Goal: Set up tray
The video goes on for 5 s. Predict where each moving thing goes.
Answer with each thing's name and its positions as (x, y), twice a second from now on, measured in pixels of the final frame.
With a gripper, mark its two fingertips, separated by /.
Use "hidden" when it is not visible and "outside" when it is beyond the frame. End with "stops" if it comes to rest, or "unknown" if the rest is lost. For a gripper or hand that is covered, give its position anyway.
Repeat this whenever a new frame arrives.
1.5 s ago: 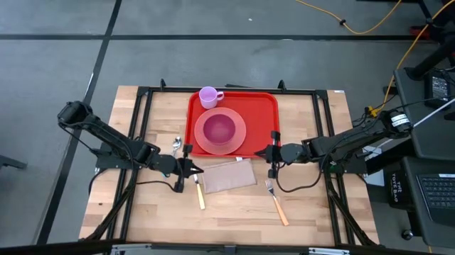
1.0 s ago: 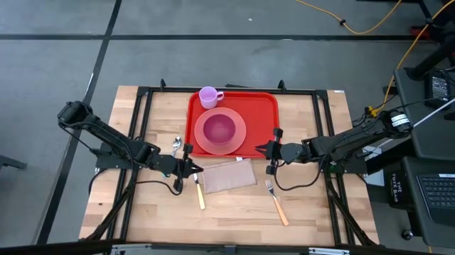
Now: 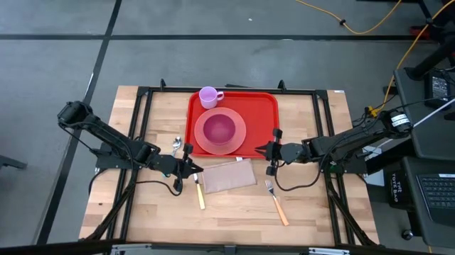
robot's right gripper: (255, 151)/(255, 149) (257, 158)/(257, 156) (263, 172)/(262, 171) (265, 179)/(264, 177) (259, 191)/(256, 185) (254, 187)/(251, 180) (254, 190)/(251, 182) (260, 185)/(257, 178) (257, 185)/(254, 178) stops

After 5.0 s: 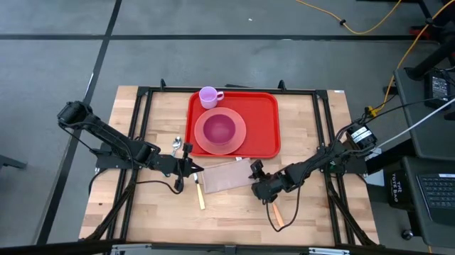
pale pink folded napkin: (228, 176) (228, 175) (229, 175) (230, 175) (233, 175) (234, 174) (238, 173) (240, 173) (240, 174) (241, 174) (244, 170)
robot's right gripper: (254, 184)/(251, 177) (255, 185)/(252, 177) (254, 182)/(252, 178) (253, 181)/(253, 180) (256, 177)/(256, 177) (255, 176)/(255, 175) (258, 166)/(258, 165) (261, 172)/(260, 171) (261, 172)/(260, 171) (259, 174)/(259, 173) (257, 166)/(257, 166)

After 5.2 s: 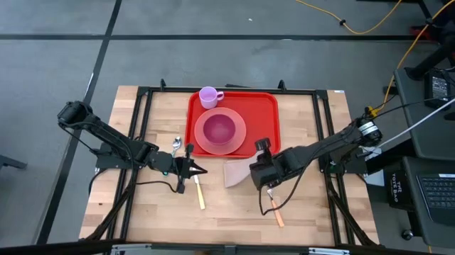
pale pink folded napkin: (245, 168) (249, 155) (252, 142) (257, 117) (260, 105) (263, 97) (263, 97) (261, 108) (261, 114) (258, 119) (256, 123)
robot's right gripper: (258, 160)/(258, 159) (263, 138)/(263, 137) (267, 121)/(267, 120) (274, 100)/(274, 100) (276, 80)/(276, 79) (277, 77)/(277, 76) (276, 79)/(276, 78) (269, 106)/(270, 106) (264, 120)/(264, 120) (260, 129)/(260, 129) (255, 140)/(255, 137)

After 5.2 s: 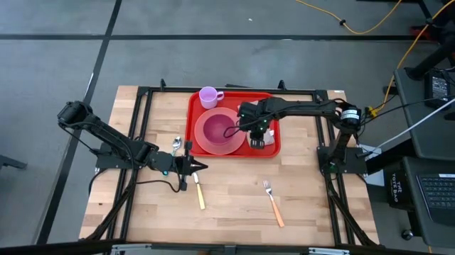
robot's right gripper: (252, 139)/(253, 136) (247, 128)/(247, 126) (249, 111)/(249, 111) (252, 103)/(252, 103) (253, 102)/(253, 102) (254, 102)/(254, 102) (257, 100)/(257, 100) (256, 100)/(256, 100) (253, 101)/(253, 101) (255, 106)/(255, 106) (255, 107)/(255, 106)

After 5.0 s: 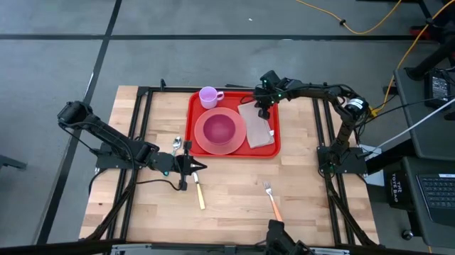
robot's left gripper: (207, 167)/(207, 167) (207, 167)/(207, 167) (207, 167)/(207, 167) (207, 167)/(207, 167) (207, 167)/(207, 167) (207, 167)/(207, 167) (207, 167)/(207, 167) (207, 167)/(207, 167) (207, 167)/(207, 168) (197, 166)/(197, 166) (185, 158)/(185, 158)
robot's right gripper: (255, 107)/(255, 106) (257, 107)/(257, 107) (262, 107)/(262, 107) (264, 107)/(264, 107) (262, 102)/(262, 102) (258, 109)/(258, 109) (256, 123)/(256, 123) (256, 129)/(256, 129) (254, 131)/(254, 130) (250, 142)/(250, 141) (247, 140)/(247, 139)

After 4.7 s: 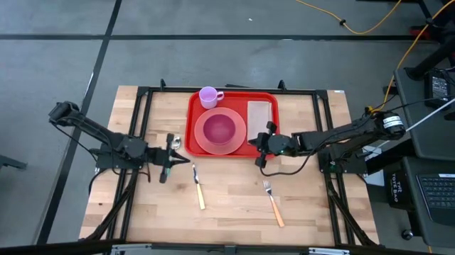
robot's left gripper: (190, 161)/(190, 161) (183, 157)/(183, 157) stops
robot's right gripper: (249, 142)/(249, 142) (246, 139)/(246, 138) (256, 164)/(256, 164) (269, 192)/(269, 192) (277, 204)/(277, 203) (277, 202)/(279, 200) (272, 203)/(279, 198) (272, 208)/(278, 203) stops

